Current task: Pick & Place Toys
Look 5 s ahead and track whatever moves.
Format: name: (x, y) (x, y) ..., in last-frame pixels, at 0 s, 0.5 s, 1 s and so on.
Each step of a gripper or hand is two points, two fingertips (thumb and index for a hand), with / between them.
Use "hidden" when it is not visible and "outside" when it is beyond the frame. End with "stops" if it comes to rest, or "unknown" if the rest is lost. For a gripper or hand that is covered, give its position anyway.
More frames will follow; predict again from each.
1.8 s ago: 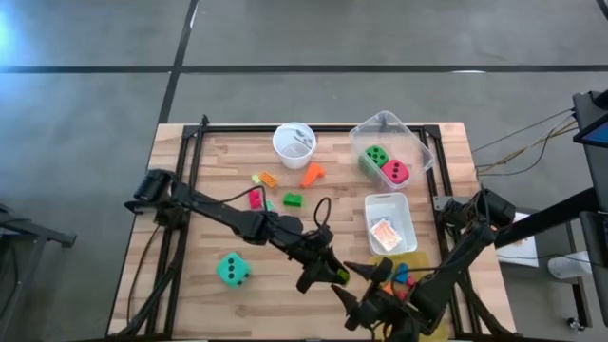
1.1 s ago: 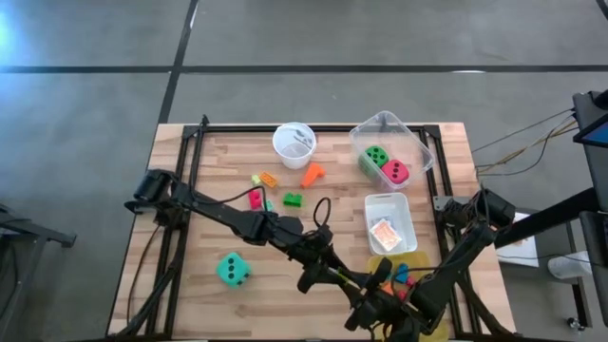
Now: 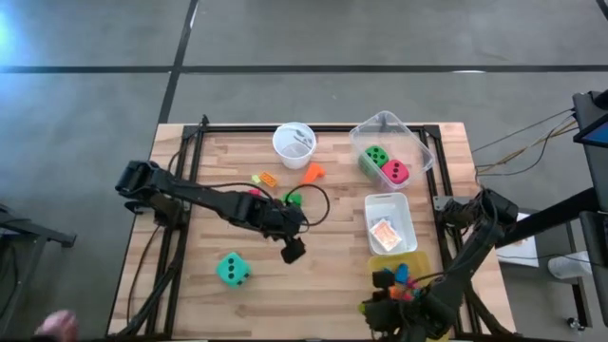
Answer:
passer-by's hand: (57, 314)/(72, 316) (111, 242)/(116, 256) (125, 83)/(128, 91) (146, 51)/(148, 61) outside outside outside outside outside outside outside
robot's left gripper: (294, 226)/(303, 245) (272, 204)/(285, 221) (259, 187)/(274, 201) (243, 185)/(259, 195) (242, 190)/(260, 197) (243, 192)/(261, 199) (243, 192)/(261, 199) (243, 193)/(261, 200) (239, 197)/(257, 203) (246, 201)/(255, 204) (248, 203)/(256, 207)
robot's right gripper: (364, 312)/(363, 305) (405, 320)/(405, 314) (417, 319)/(418, 314) (420, 318)/(421, 313) (422, 315)/(424, 310) (417, 321)/(419, 315) (416, 324)/(419, 313) (415, 328)/(421, 308) stops

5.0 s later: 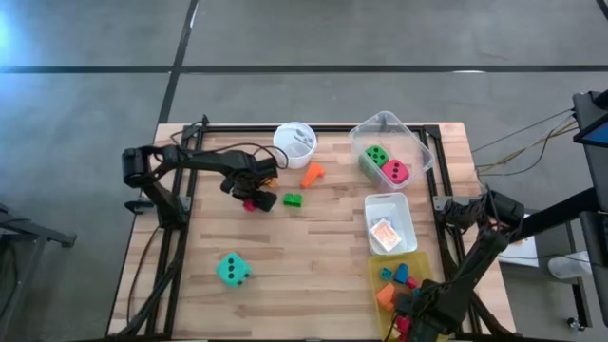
pink toy block: (250, 200) (247, 197) (240, 199) (264, 228) (288, 257) (312, 287) (310, 288) (310, 289) (310, 290) (310, 291) (309, 296)
robot's left gripper: (248, 203)/(256, 207) (246, 197)/(254, 200) (246, 195)/(255, 200) (297, 234)/(300, 243) (314, 281)/(310, 292) (317, 287)/(313, 299) (314, 289)/(310, 301) (315, 289)/(310, 301) (314, 289)/(309, 301) (314, 289)/(309, 301) (315, 288)/(307, 307)
robot's right gripper: (418, 330)/(424, 310) (413, 324)/(419, 303) (407, 319)/(412, 297) (363, 300)/(369, 275) (340, 306)/(347, 285) (324, 312)/(325, 289) (319, 306)/(314, 283) (319, 301)/(311, 278) (319, 302)/(307, 279) (315, 296)/(308, 283) (316, 299)/(311, 292)

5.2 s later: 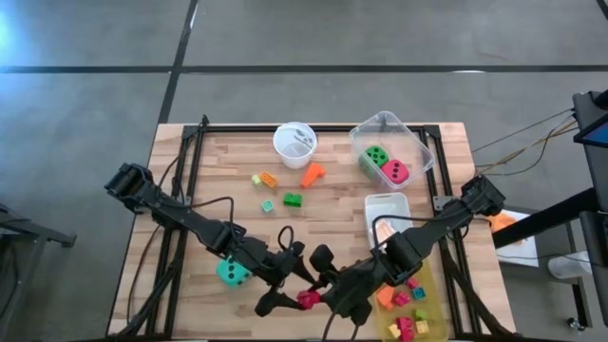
pink toy block: (309, 298) (309, 298) (307, 292) (304, 286) (302, 284) (301, 287) (299, 285) (296, 285) (297, 287) stops
robot's left gripper: (316, 285)/(306, 309) (318, 281)/(307, 308) (316, 288)/(310, 301) (315, 290)/(309, 303) (314, 290)/(309, 302) (313, 290)/(308, 303) (306, 290)/(303, 302) (304, 291)/(302, 302) (307, 294)/(304, 305) stops
robot's right gripper: (316, 300)/(311, 293) (315, 300)/(310, 293) (307, 297)/(303, 290) (308, 298)/(303, 289) (312, 301)/(300, 280) (313, 302)/(300, 285) (319, 300)/(306, 283) (313, 305)/(300, 286) (305, 302)/(293, 283) (303, 298)/(295, 286) (302, 298)/(297, 290)

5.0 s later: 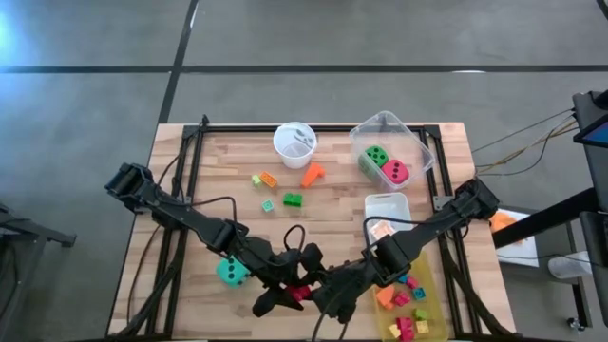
pink toy block: (298, 292) (307, 299) (314, 304) hidden hidden (400, 298) (400, 294) stops
robot's left gripper: (307, 299)/(302, 310) (306, 298)/(298, 316) (288, 282)/(283, 302) (276, 251)/(281, 270) (276, 237)/(282, 255) (276, 225)/(285, 243) (276, 225)/(285, 242) (277, 224)/(285, 242) (277, 224)/(285, 242) (277, 224)/(285, 242) (266, 211)/(278, 226)
robot's right gripper: (302, 298)/(297, 290) (307, 306)/(301, 297) (331, 309)/(325, 300) (387, 305)/(385, 295) (408, 321)/(408, 311) (409, 315)/(409, 306) (411, 308)/(411, 299) (408, 312)/(408, 303) (410, 313)/(410, 305) (412, 320)/(413, 302) (414, 329)/(418, 304)

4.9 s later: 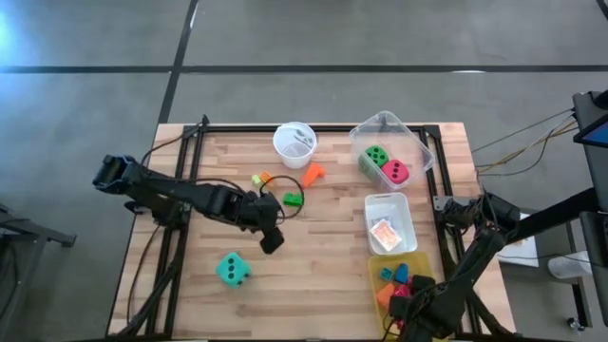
large teal die: (233, 270) (233, 270) (233, 270) (233, 270) (233, 270) (233, 270) (233, 270) (233, 270) (233, 270) (242, 280) (249, 282)
robot's left gripper: (271, 217)/(281, 233) (250, 206)/(262, 219) (230, 241)/(241, 257) (222, 251)/(234, 266) (227, 252)/(240, 266) (229, 255)/(246, 273) (229, 263)/(243, 278) (220, 255)/(235, 271) (219, 254)/(232, 270) (232, 269)/(243, 282) (240, 274)/(247, 281)
robot's right gripper: (414, 327)/(417, 302) (411, 335)/(413, 308) (384, 326)/(386, 298) (377, 339)/(375, 310) (378, 338)/(375, 309) stops

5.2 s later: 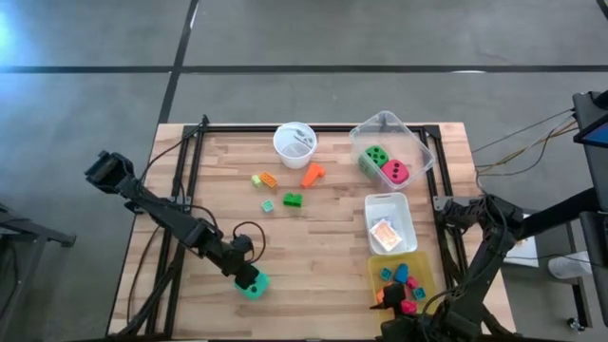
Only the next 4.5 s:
large teal die: (252, 282) (271, 279) (290, 275) (298, 268) (303, 265) stops
robot's left gripper: (245, 275)/(253, 281) (263, 280)/(267, 285) (285, 272)/(284, 280) (290, 262)/(289, 271) stops
robot's right gripper: (375, 336)/(370, 308) (365, 325)/(363, 297) (336, 311)/(338, 284) (328, 304)/(330, 277) (324, 298)/(327, 271) stops

